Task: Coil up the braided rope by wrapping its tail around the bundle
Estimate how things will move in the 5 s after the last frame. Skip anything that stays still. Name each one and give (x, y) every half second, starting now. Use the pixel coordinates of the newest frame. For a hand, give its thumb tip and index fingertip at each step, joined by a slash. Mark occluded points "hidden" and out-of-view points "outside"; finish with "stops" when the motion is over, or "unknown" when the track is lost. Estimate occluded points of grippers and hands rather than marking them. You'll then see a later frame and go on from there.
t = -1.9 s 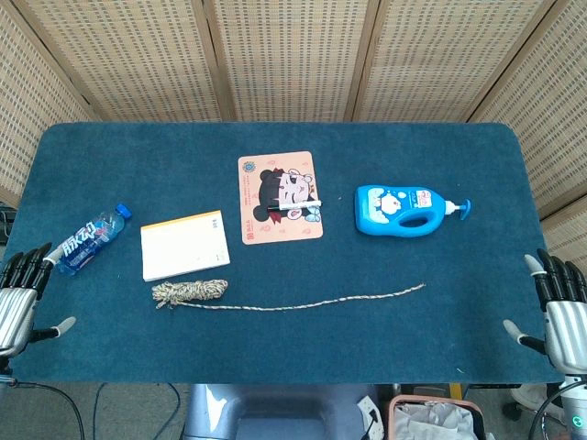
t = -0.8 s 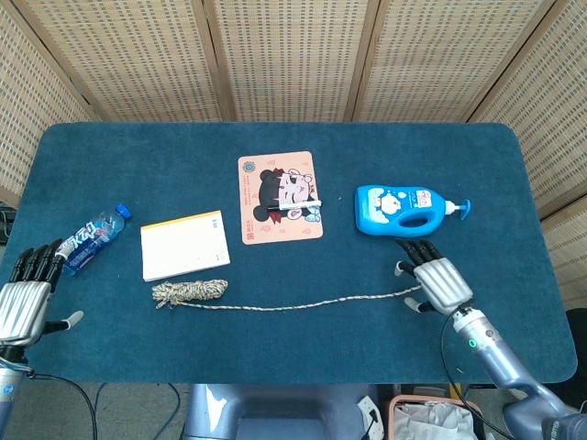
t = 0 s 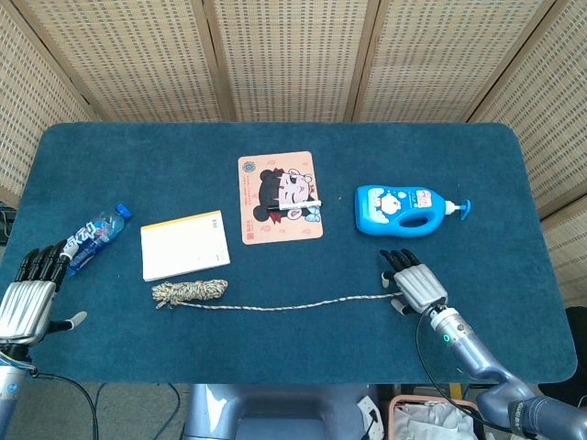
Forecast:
braided rope: (229, 295) (229, 295) (229, 295) (229, 293) (231, 293) (231, 292) (232, 292) (234, 293) (235, 281) (269, 269) (282, 259)
left robot hand: (86, 313)/(78, 245) (88, 313)/(81, 246) (89, 313)/(82, 246) (96, 312)/(94, 246) (149, 316)/(159, 257) (172, 314)/(185, 267) (178, 306)/(187, 274) (182, 300)/(190, 278) (187, 282)/(194, 260) (229, 261)/(238, 240) (247, 259)/(256, 238)
right robot hand: (393, 300)/(386, 286) (392, 297)/(390, 292) (392, 297)/(391, 293) (397, 295)/(396, 291) (403, 296)/(402, 292) (405, 297)/(404, 292) (405, 297)/(404, 292) (405, 297)/(404, 292) (402, 302)/(400, 296) (386, 283)/(383, 278) (351, 257)/(348, 251)

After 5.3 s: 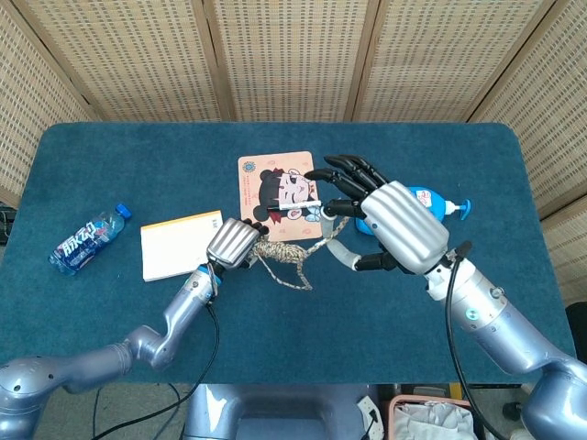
braided rope: (290, 254) (302, 229) (309, 234) (318, 239) (312, 216) (305, 208) (303, 211) (299, 220) (299, 222) (302, 230) (307, 237)
left robot hand: (258, 258)/(267, 237) (263, 273)/(276, 251) (269, 287)/(287, 263) (275, 279)/(288, 253) (281, 237)/(287, 212) (285, 217)/(290, 192) (286, 215)/(291, 189) (282, 226)/(287, 201) (282, 234)/(290, 210) (284, 246)/(295, 223) (286, 253)/(297, 230)
right robot hand: (329, 242)/(327, 236) (341, 155)/(340, 148) (384, 98)/(384, 91) (419, 121)/(420, 115) (414, 173)/(415, 167) (399, 226)/(399, 221) (368, 269)/(367, 263) (335, 250)/(333, 244) (312, 206)/(311, 200) (303, 174)/(302, 168) (325, 169)/(325, 163)

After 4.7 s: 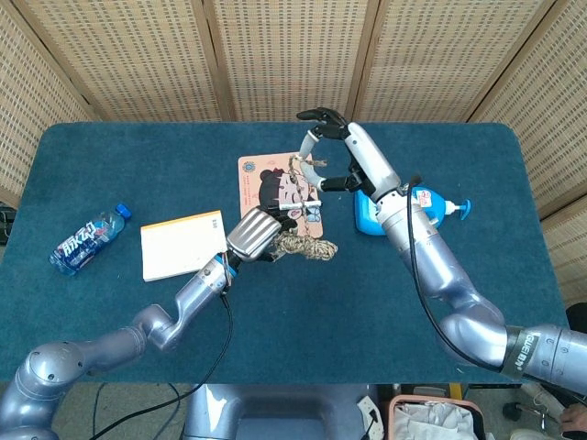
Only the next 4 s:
braided rope: (303, 235) (309, 238) (312, 225) (302, 198) (302, 197) (302, 199) (303, 199) (301, 196) (297, 197)
left robot hand: (285, 253)/(296, 230) (287, 254)/(298, 229) (290, 240)/(300, 213) (288, 214)/(292, 187) stops
right robot hand: (303, 164)/(302, 158) (340, 172)/(340, 166) (364, 194)/(365, 189) (372, 226)/(373, 221) (371, 245)/(371, 239) (364, 263)/(360, 235) (376, 280)/(373, 230) (428, 293)/(430, 230) (468, 299)/(471, 237)

